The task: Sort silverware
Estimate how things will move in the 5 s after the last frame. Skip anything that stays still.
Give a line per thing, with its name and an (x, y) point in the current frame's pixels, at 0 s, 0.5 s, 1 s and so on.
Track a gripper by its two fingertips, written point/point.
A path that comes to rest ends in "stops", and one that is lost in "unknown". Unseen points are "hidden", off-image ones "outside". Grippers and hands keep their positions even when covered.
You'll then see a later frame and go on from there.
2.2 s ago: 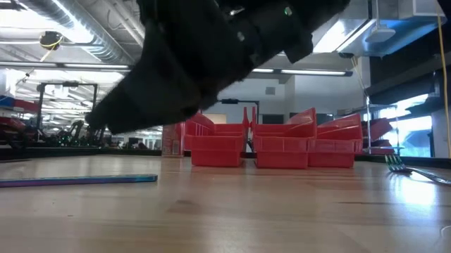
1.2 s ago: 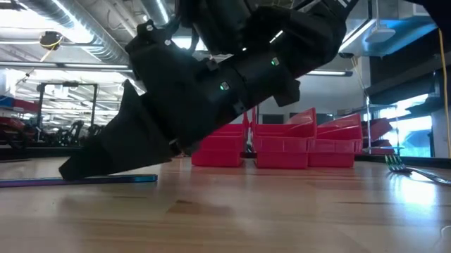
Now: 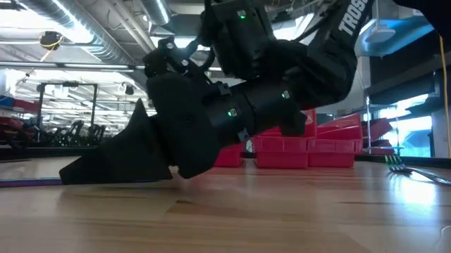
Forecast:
robot's right gripper: (63, 191)/(86, 185) (81, 195)/(97, 191) (86, 207)/(105, 197) (85, 206)/(109, 193) (83, 206)/(111, 194) (81, 208)/(111, 196) (81, 216)/(111, 205) (93, 234)/(117, 217) (100, 237)/(119, 221) (107, 238)/(119, 227) (113, 237)/(119, 232)

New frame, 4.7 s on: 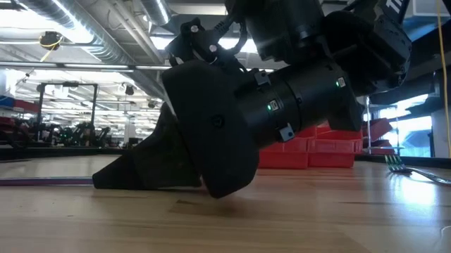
iridescent table knife: (75, 182) (74, 182) (75, 181) (80, 179) (121, 122) (174, 90) (228, 67) (282, 44) (315, 72) (333, 108) (318, 117)
robot's left gripper: outside outside outside outside outside outside outside outside outside (122, 11)/(122, 11) (136, 24)/(136, 24)
robot's right gripper: (112, 239)/(119, 232) (113, 238)/(119, 232) (106, 223)/(113, 219) (113, 205)/(120, 204) (139, 115)/(145, 119) (191, 18)/(195, 24) (271, 10)/(274, 13) (310, 24)/(314, 26) (325, 43)/(330, 44) (341, 112)/(346, 113) (328, 113)/(333, 114)

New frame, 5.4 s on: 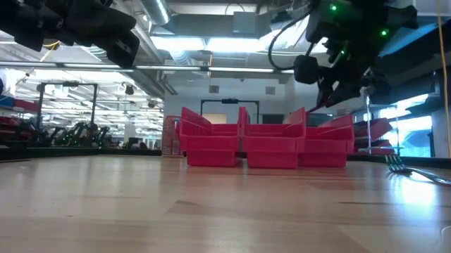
iridescent table knife: (310, 111) (305, 133) hidden hidden hidden hidden hidden hidden hidden hidden hidden
robot's left gripper: (134, 24)/(134, 24) (112, 11)/(112, 11) (120, 21)/(120, 21) (128, 28)/(128, 28) (144, 37)/(144, 37) (120, 87)/(120, 87) (64, 133)/(64, 133) outside outside outside outside
robot's right gripper: (321, 105)/(326, 106) (318, 117)/(323, 118) (312, 120)/(318, 122) (306, 114)/(315, 115) (306, 64)/(316, 64) (305, 56)/(314, 57) (297, 58)/(306, 58) (298, 71)/(307, 71) stops

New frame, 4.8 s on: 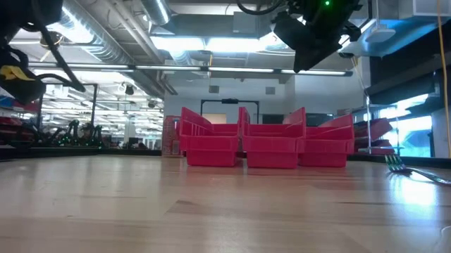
iridescent table knife: (4, 161) (4, 161) hidden (18, 172) (40, 170) (44, 169) stops
robot's left gripper: outside outside outside outside (87, 89)/(87, 89) outside outside outside outside outside outside
robot's right gripper: (298, 71)/(306, 69) (298, 71)/(306, 69) (298, 71)/(306, 69) (297, 71)/(305, 70) (296, 72)/(304, 71) (296, 72)/(303, 71) (234, 34)/(238, 39) (131, 48)/(135, 58) (60, 79)/(74, 87) (60, 121)/(74, 122) (62, 160)/(77, 158)

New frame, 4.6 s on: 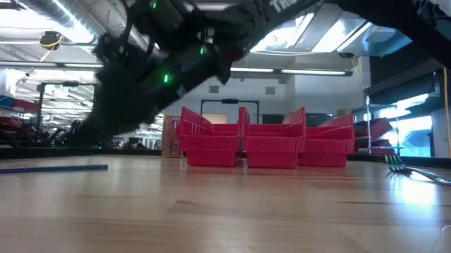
iridescent table knife: (44, 169) (47, 170) (50, 171) (53, 172) stops
robot's right gripper: (65, 137)/(78, 137) (63, 161)/(78, 158) (76, 168)/(89, 166) (91, 176)/(103, 175) (95, 182)/(108, 176) (39, 168)/(66, 165) (39, 168)/(68, 167) (42, 168)/(71, 167) (37, 173)/(69, 169) (31, 158)/(67, 157) (53, 167)/(85, 166)

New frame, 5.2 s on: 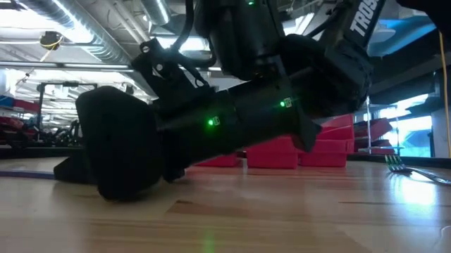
robot's left gripper: outside outside outside outside outside outside outside outside outside outside (16, 83)/(16, 83)
robot's right gripper: (59, 171)/(90, 167) (66, 178)/(95, 174) (67, 182)/(96, 177) (68, 185)/(97, 179) (67, 184)/(97, 179) (69, 195)/(93, 188) (81, 205)/(96, 200) (82, 206)/(95, 200) (85, 204)/(95, 200) (86, 203)/(95, 200) (82, 193)/(90, 191)

